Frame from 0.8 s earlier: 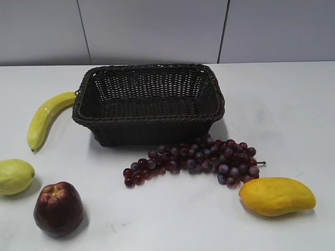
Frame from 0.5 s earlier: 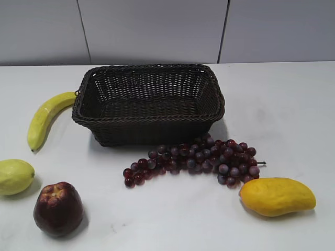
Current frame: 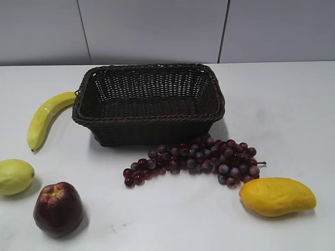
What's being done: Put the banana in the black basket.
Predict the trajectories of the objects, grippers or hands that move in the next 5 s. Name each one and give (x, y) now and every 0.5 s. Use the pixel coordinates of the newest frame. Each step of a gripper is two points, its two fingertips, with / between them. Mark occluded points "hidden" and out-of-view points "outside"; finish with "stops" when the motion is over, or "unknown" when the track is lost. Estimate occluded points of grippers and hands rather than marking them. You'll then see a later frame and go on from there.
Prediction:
yellow banana: (45, 116) (45, 116) (45, 116) (45, 116) (45, 116) (45, 116) (45, 116) (45, 116) (45, 116) (43, 114) (29, 77)
robot's left gripper: outside outside outside outside outside/(10, 101) (7, 103)/(40, 107) (23, 100)/(53, 105) (31, 110)/(59, 115) (35, 113)/(56, 117) (36, 112)/(53, 116) (24, 85)/(41, 90)

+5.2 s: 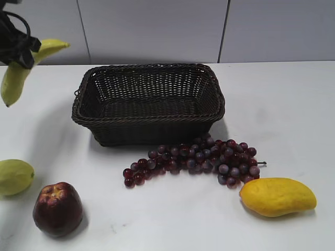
yellow banana: (24, 65) (61, 28) (128, 43) (150, 104) (151, 110) stops
robot's left gripper: (13, 64)/(32, 69) (42, 26)/(62, 30) (116, 39)/(133, 46) (127, 69)/(149, 79) (119, 49)/(146, 61) (32, 5)/(68, 14) outside outside stops

